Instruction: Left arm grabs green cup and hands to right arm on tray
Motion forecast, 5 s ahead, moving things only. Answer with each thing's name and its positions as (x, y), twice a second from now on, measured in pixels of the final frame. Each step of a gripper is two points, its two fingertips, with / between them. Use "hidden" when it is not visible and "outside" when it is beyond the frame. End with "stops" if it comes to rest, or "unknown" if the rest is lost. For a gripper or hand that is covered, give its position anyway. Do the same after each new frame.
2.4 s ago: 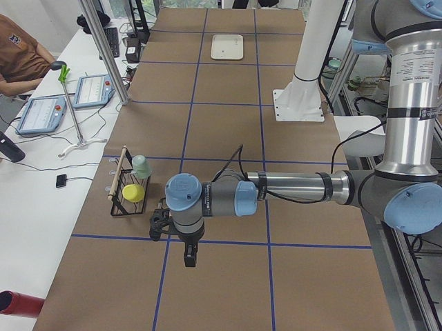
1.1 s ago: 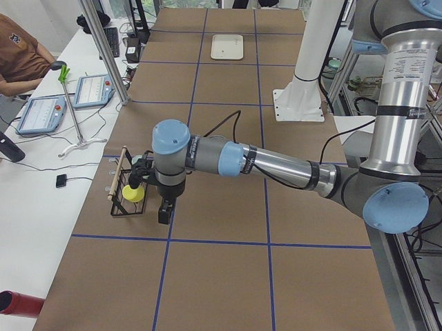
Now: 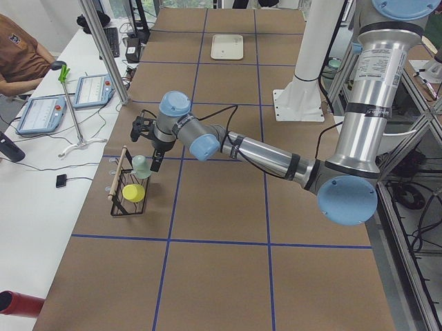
pale green cup: (142, 167) (142, 167) (142, 167) (142, 167) (142, 167) (142, 167) (142, 167) (142, 166) (141, 149) (140, 133) (141, 116)
robot's left gripper: (154, 169)/(160, 150) (153, 158)/(155, 141) (146, 164)/(147, 149) (144, 170)/(146, 155) (143, 171)/(145, 156) (140, 171)/(142, 156) (139, 171)/(141, 157) (138, 169)/(140, 158) (132, 162)/(134, 150) (131, 143)/(132, 131) (137, 121)/(136, 110)

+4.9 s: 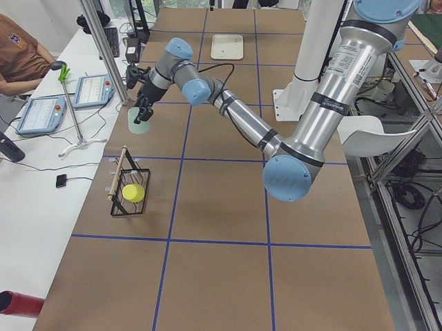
pale green cup: (139, 121) (148, 104) (157, 87) (164, 69) hidden hidden hidden hidden hidden hidden hidden
robot's left gripper: (135, 125)/(135, 114) (146, 111)/(142, 99) (160, 93)/(154, 81) (169, 76)/(161, 64) (186, 57)/(177, 46) (201, 42)/(190, 32) (209, 34)/(198, 25) (210, 35)/(199, 25) (212, 32)/(201, 24) (216, 27)/(204, 19) (221, 25)/(209, 18)
robot's right gripper: (214, 10)/(213, 4) (201, 9)/(203, 4) (187, 15)/(192, 15) (182, 20)/(189, 25) (191, 23)/(195, 31) (202, 19)/(204, 31) (209, 4)/(211, 22) (215, 7)/(217, 25) (217, 12)/(219, 30) stops

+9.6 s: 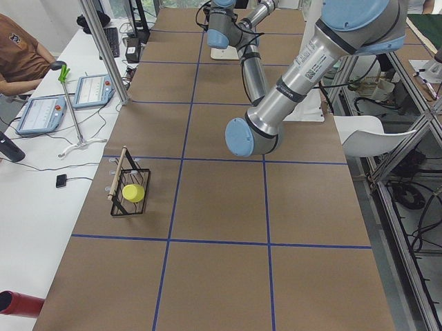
robot's right gripper: (215, 16)/(218, 34) (217, 14)/(219, 32) (218, 13)/(220, 32) (218, 15)/(221, 33) (219, 17)/(221, 32) (220, 18)/(221, 31) (220, 19)/(221, 30) (220, 18)/(221, 28) (220, 20)/(221, 27) stops

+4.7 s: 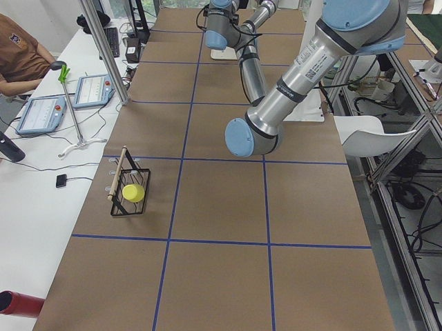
pale green cup: hidden hidden (195, 31) (195, 31) hidden hidden hidden (216, 31) (219, 36) (223, 40) (225, 43)
robot's left gripper: (230, 23)/(213, 18) (230, 24)/(212, 18) (229, 25)/(211, 18) (222, 36)/(206, 24) (200, 55)/(189, 39) (183, 68)/(174, 51) (175, 72)/(167, 54) (176, 73)/(167, 55) (176, 75)/(167, 57) (176, 77)/(166, 59) (175, 79)/(166, 61)
robot's right gripper: (220, 23)/(220, 24) (219, 24)/(219, 25) (204, 25)/(204, 26) (192, 34)/(192, 35) (189, 34)/(189, 34) (194, 32)/(193, 32) (207, 27)/(207, 26) (218, 30)/(218, 29) (222, 33)/(221, 33) (224, 37)/(223, 37) (225, 38)/(222, 34)

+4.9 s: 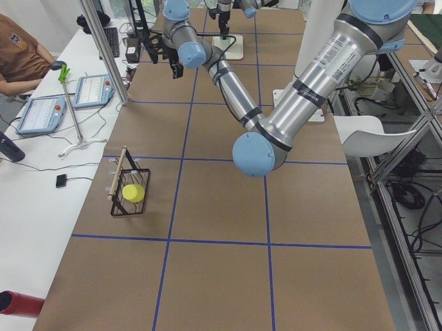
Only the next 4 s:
robot's left gripper: (175, 78)/(166, 60) (176, 94)/(171, 75) (173, 149)/(177, 130) (195, 203)/(198, 182) (207, 226)/(208, 204) (201, 238)/(204, 215) (194, 241)/(199, 217) (194, 243)/(198, 218) (195, 244)/(199, 220)
robot's right gripper: (225, 38)/(223, 36) (223, 32)/(220, 27) (219, 16)/(216, 11) (219, 5)/outside (220, 6)/outside (215, 1)/outside stops

